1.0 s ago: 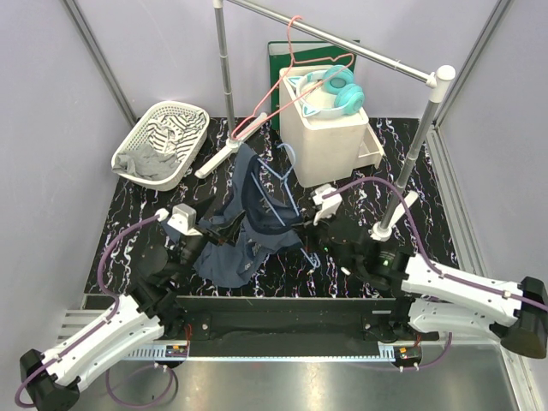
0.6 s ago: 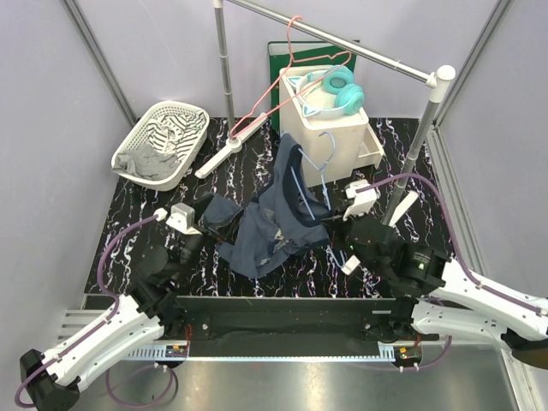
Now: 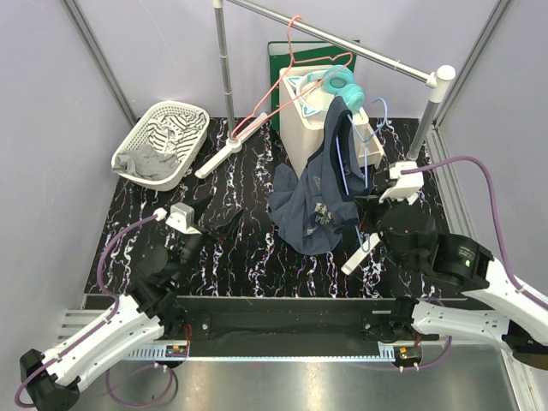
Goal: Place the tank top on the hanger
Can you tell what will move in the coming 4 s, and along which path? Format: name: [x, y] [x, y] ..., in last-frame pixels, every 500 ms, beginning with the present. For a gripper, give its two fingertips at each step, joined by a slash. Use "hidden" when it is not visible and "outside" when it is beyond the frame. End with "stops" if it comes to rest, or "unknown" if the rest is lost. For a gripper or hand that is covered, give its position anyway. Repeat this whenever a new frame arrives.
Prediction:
dark blue tank top: [319, 186] [328, 173] [340, 167] [341, 171] stops
light blue wire hanger: [358, 166] [371, 142] [387, 125] [387, 129] [386, 133] stops
robot's left gripper: [212, 195]/[241, 207] [212, 195]/[241, 207] [213, 195]/[241, 207] [212, 195]/[241, 207] [212, 195]/[240, 207] [212, 195]/[241, 208] [206, 196]/[236, 204] [193, 198]/[224, 200] [185, 198]/[217, 197]
robot's right gripper: [357, 198]/[357, 198] [367, 177]/[367, 177] [383, 155]/[383, 155] [380, 159]/[380, 159] [370, 164]/[379, 166] [361, 163]/[398, 170] [368, 162]/[405, 163] [277, 176]/[308, 158] [268, 227]/[295, 212]

